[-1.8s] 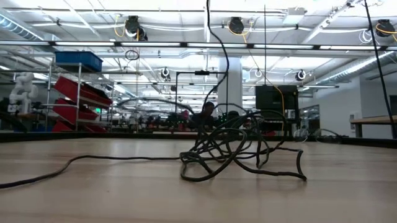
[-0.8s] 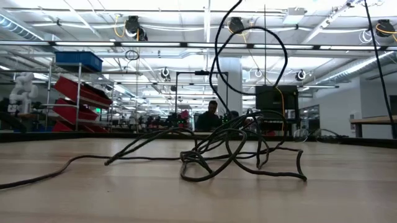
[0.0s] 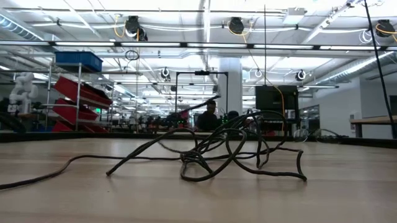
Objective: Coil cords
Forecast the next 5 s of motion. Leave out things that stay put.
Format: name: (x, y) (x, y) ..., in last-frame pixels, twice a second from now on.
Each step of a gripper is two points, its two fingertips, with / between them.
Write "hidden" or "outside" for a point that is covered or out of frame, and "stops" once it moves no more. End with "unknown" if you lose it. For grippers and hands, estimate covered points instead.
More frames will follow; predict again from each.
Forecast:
black cord: (202, 136) (200, 136) (198, 135) (199, 135) (200, 135) (199, 135) (199, 135) (200, 134) (199, 135) (197, 134) (195, 133)

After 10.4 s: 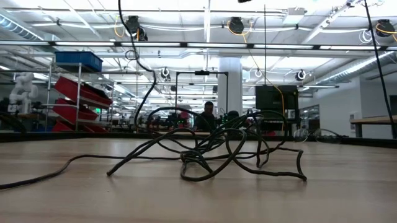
black cord: (191, 134) (191, 134) (190, 134) (191, 134) (195, 133) (201, 132) (206, 131) (206, 130) (203, 133) (202, 136) (201, 135)

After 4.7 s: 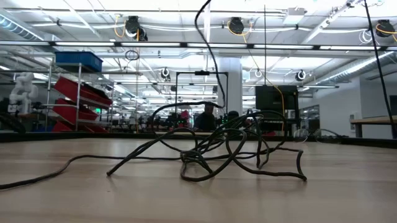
right gripper: outside outside outside outside outside (201, 19)/(197, 11) (185, 20)/(180, 11) (164, 21)/(158, 10) (156, 20)/(151, 9) (157, 19)/(149, 7) (157, 18)/(148, 6)

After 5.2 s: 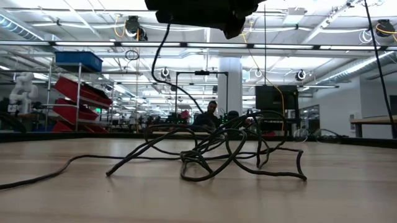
black cord: (195, 139) (195, 139) (196, 138) (197, 137) (201, 136) (206, 130) (204, 129) stops
right gripper: (158, 18)/(147, 6) (158, 15)/(150, 5) (167, 4)/(164, 0) (174, 3)/(171, 1) (200, 11)/(196, 3) outside outside outside outside outside outside

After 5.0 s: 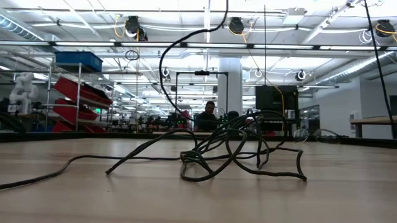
right gripper: outside outside outside outside outside (195, 3)/(193, 0) outside outside outside outside (203, 5)/(200, 0)

